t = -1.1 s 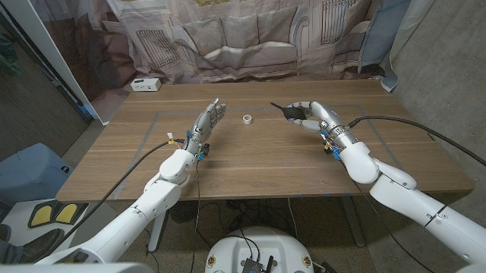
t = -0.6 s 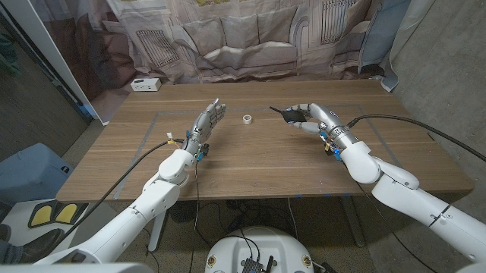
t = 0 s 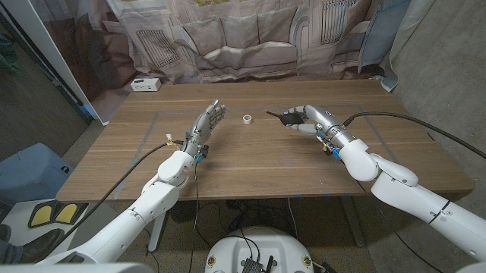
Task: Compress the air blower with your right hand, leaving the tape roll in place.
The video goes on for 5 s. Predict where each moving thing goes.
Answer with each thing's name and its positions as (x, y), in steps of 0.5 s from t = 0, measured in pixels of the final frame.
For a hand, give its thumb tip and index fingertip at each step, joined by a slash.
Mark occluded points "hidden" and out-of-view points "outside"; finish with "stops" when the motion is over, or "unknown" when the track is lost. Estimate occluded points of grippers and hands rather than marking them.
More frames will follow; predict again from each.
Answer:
black rubber air blower: (289, 119) (286, 123) (284, 127) (281, 131) (280, 134) (280, 137) (281, 139) (282, 141) stops
right robot hand: (287, 126)/(284, 112) (285, 130)/(282, 116) (283, 133)/(279, 120) (279, 138)/(276, 126) (278, 142)/(276, 128) (279, 144)/(277, 131) (279, 147)/(278, 132) (280, 148)/(279, 134) (281, 150)/(280, 135) stops

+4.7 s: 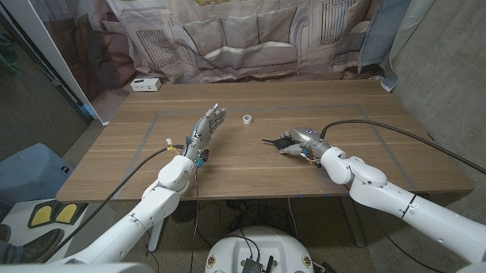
right robot hand: (280, 152)/(281, 136) (280, 152)/(282, 135) (281, 151)/(282, 134) (281, 151)/(282, 133) (279, 150)/(282, 131) (277, 146)/(283, 128) (276, 140)/(283, 122) (278, 130)/(286, 115) (282, 120)/(287, 109) (287, 110)/(288, 102) (293, 107)/(292, 95)

